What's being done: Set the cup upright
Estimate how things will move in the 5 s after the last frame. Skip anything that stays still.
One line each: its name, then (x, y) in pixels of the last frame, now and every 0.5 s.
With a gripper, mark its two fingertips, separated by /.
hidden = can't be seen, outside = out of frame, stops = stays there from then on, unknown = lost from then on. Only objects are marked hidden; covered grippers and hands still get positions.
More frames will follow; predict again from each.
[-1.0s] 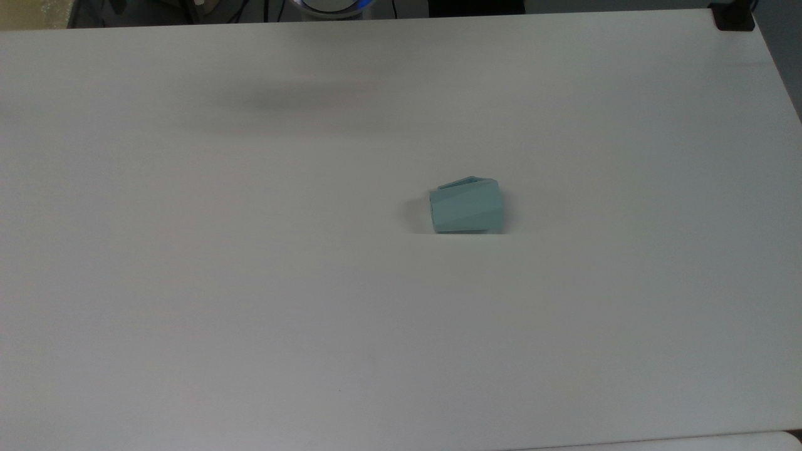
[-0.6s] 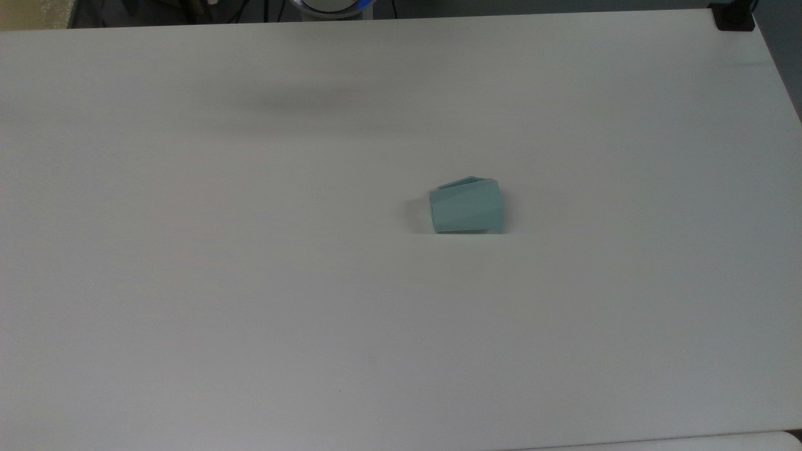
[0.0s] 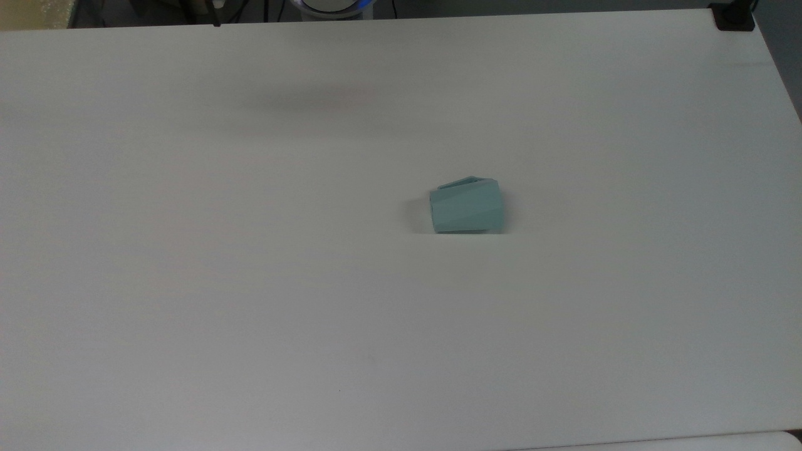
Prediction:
black two-finger gripper: (139, 18)/(217, 25) (214, 24)/(294, 31) (327, 68)/(402, 86) (411, 102)/(476, 125) (452, 115)/(502, 139) (491, 128)/(530, 151) (505, 141)/(541, 162) (502, 162)/(531, 181) (500, 183)/(529, 203) (487, 197)/(512, 217) (476, 199)/(499, 218)

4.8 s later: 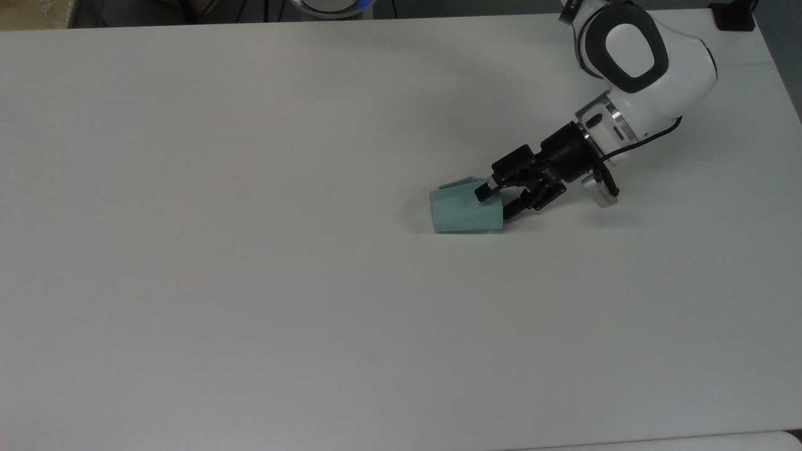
teal faceted cup: (467, 207) (467, 207) (463, 208) (457, 208) (451, 202) (412, 183) (378, 155) (346, 140) (322, 146) (306, 151) (307, 153)
black two-finger gripper: (479, 198)/(503, 218) (471, 200)/(494, 218) (464, 203)/(478, 215) (456, 205)/(463, 212) (449, 192)/(455, 199) (402, 171)/(408, 176) (352, 143)/(358, 146) (312, 136)/(319, 137) (292, 144)/(298, 144) (277, 151)/(286, 151) (264, 138)/(296, 145)

